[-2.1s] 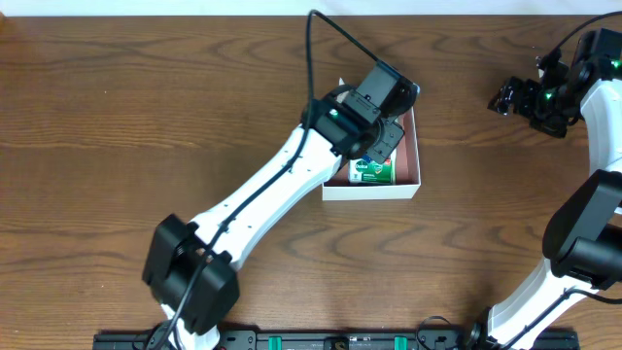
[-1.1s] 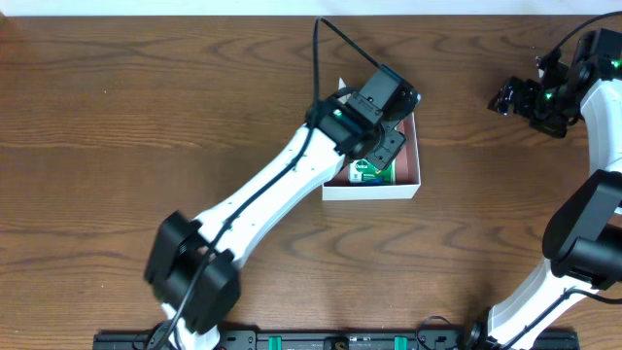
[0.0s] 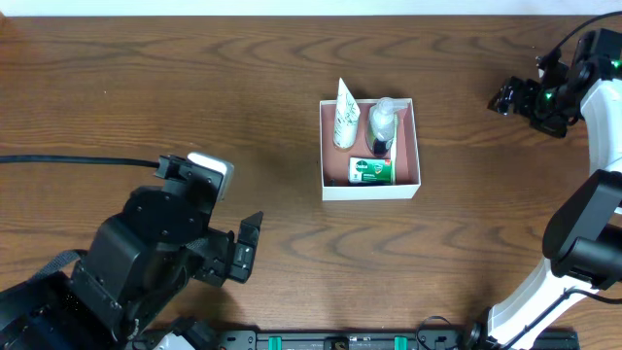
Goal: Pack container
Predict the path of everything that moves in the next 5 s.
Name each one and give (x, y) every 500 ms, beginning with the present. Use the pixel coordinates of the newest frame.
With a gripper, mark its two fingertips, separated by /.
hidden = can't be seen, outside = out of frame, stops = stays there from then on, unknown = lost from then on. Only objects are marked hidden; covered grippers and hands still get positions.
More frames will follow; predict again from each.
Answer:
robot's left gripper: (206, 183)/(273, 209) (206, 186)/(272, 212) (205, 167)/(265, 181) (178, 194)/(233, 202) (175, 191)/(231, 204) (174, 186)/(229, 197) (179, 192)/(232, 201) stops
robot's right gripper: (489, 104)/(529, 122) (489, 104)/(529, 122) (489, 104)/(529, 122) (489, 104)/(529, 122) (489, 104)/(529, 122) (489, 104)/(529, 122) (489, 104)/(529, 122) (489, 104)/(529, 122) (489, 104)/(529, 122) (489, 104)/(529, 122) (435, 76)/(489, 71)

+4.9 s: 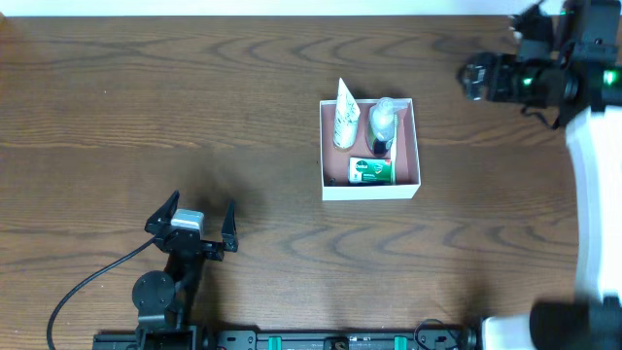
robot's right gripper: (456, 73)/(507, 77) (434, 123)/(495, 102) (443, 178)/(504, 152) (433, 201)/(489, 179) (441, 197)/(503, 179) (462, 190)/(530, 183) (459, 197)/(518, 192) stops

